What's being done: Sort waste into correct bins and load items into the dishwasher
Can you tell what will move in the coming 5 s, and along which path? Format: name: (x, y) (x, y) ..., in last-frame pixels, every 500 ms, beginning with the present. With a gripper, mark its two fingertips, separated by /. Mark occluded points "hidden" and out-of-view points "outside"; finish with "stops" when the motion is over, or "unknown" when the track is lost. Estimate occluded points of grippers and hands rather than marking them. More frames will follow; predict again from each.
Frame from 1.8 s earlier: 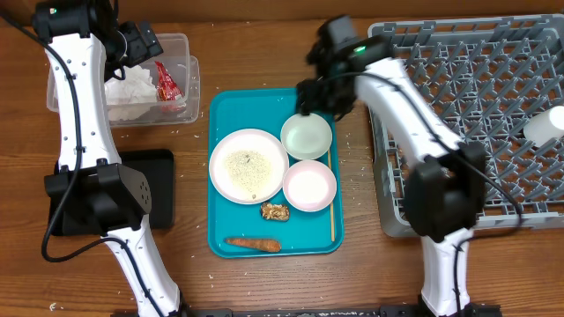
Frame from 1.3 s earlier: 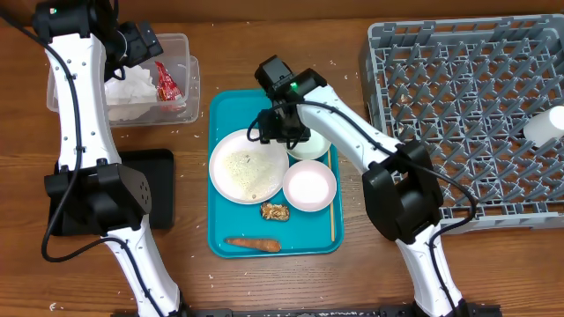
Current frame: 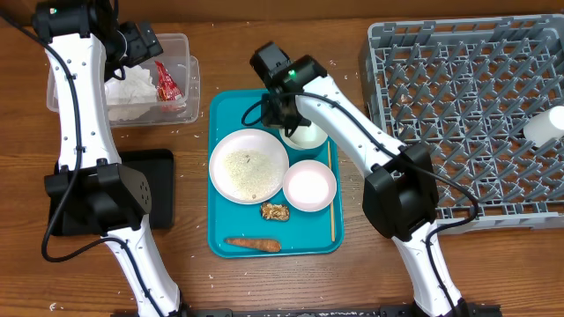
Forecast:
small white bowl: (303, 128) (374, 71) (468, 37) (494, 34) (488, 42) (492, 48) (494, 72) stops
robot's right gripper: (282, 122)/(282, 122) (348, 58)/(348, 58) (498, 22)/(498, 22) (498, 32)/(498, 32) (490, 38)/(490, 38) (502, 40)/(502, 45) (535, 51)/(537, 60) (536, 52)/(539, 55) (496, 72)/(496, 72) (511, 76)/(511, 76) (378, 68)/(415, 76)

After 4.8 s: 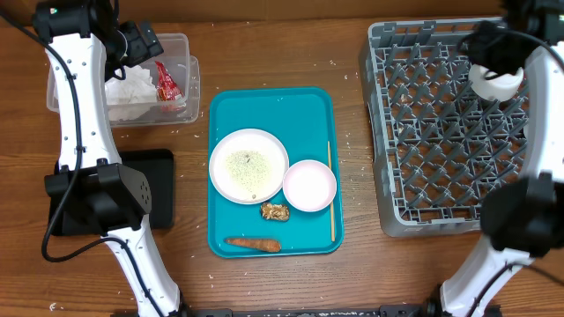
small pink bowl: (309, 185) (309, 185) (309, 185) (309, 185) (318, 168) (327, 152) (378, 118) (458, 73) (466, 72) (470, 83) (478, 97)
robot's right gripper: (458, 53)/(470, 57) (297, 128)/(337, 124) (282, 193)/(304, 183) (286, 200)/(305, 192) (290, 201)/(297, 198) (289, 184)/(289, 184) (398, 83)/(398, 83) (475, 62)/(476, 62) (453, 76)/(454, 76) (478, 81)/(478, 81) (499, 88)/(501, 90)

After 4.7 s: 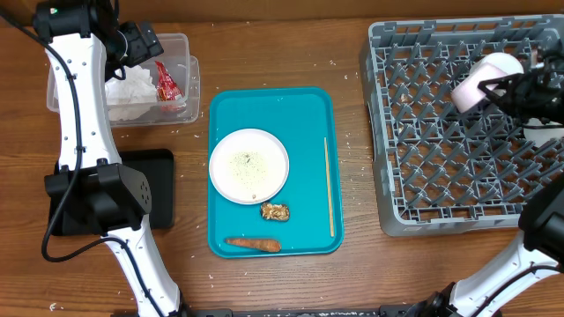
small pink bowl: (476, 88) (479, 103) (483, 118) stops
wooden chopstick: (329, 187) (329, 187) (329, 187) (329, 187) (329, 187) (329, 187) (328, 188) (328, 188) (323, 186) (392, 91) (415, 68)
robot's right gripper: (480, 86)/(481, 88) (516, 99)/(521, 105) (513, 113)/(524, 126) (428, 98)/(448, 108) (326, 119)/(356, 119) (303, 177)/(327, 174) (307, 181)/(329, 179) (314, 186)/(330, 184) (324, 180)/(325, 180) (398, 81)/(398, 82) (415, 61)/(416, 62)

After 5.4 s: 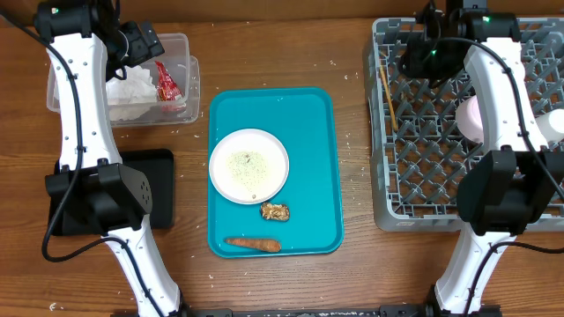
robot's left gripper: (118, 72)/(158, 51) (118, 72)/(158, 51) (118, 72)/(158, 51) (118, 72)/(158, 51) (118, 72)/(158, 51) (147, 78)/(181, 52) (228, 100)/(271, 93) (252, 138)/(296, 135) (260, 136)/(295, 134) (264, 146)/(295, 147) (267, 151)/(294, 153)
robot's right gripper: (399, 70)/(411, 70) (365, 92)/(380, 93) (289, 106)/(329, 104) (402, 53)/(447, 67) (503, 60)/(542, 92) stops

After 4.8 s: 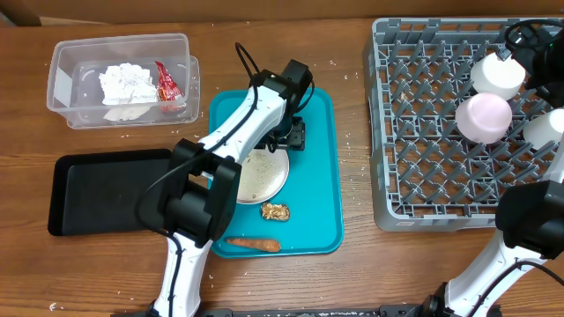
pale pink plate: (248, 166) (247, 167) (245, 168) (241, 165) (235, 159) (231, 156) (225, 147) (210, 137) (172, 131) (142, 139) (123, 146)
white rice: (248, 170) (246, 171) (245, 171) (240, 166) (233, 156) (229, 151) (223, 137) (214, 132) (181, 131) (147, 145) (125, 160)
robot's left gripper: (266, 147)/(294, 148) (269, 154)/(289, 156) (272, 157)/(286, 158) (273, 161)/(281, 162) (272, 164)/(272, 164) (268, 161)/(268, 161) (265, 151)/(265, 151) (252, 146)/(252, 147) (224, 129)/(224, 129) (171, 122)/(171, 122) (148, 120)/(148, 120)

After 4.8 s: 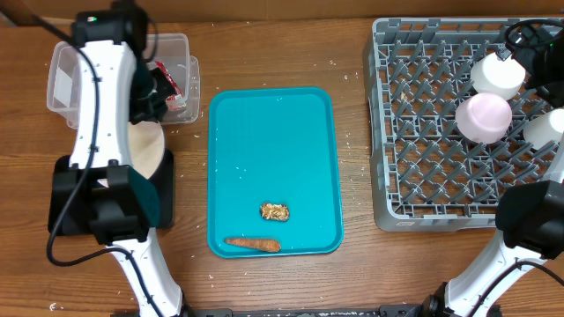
pale pink plate: (126, 146) (120, 147) (131, 153) (143, 154) (140, 160) (139, 161) (134, 157) (133, 151) (138, 152) (144, 157) (148, 154)
white rice: (127, 156) (123, 168) (135, 174) (143, 175) (140, 179) (137, 183) (132, 186) (130, 188) (132, 190) stops
robot's left gripper: (158, 121)/(159, 121) (147, 118)/(147, 118) (158, 123)/(159, 123) (171, 123)/(171, 123) (165, 127)/(165, 127) (161, 127)/(161, 127) (148, 124)/(149, 124) (137, 118)/(137, 118) (138, 114)/(138, 113) (139, 126)/(139, 126) (138, 121)/(138, 120)

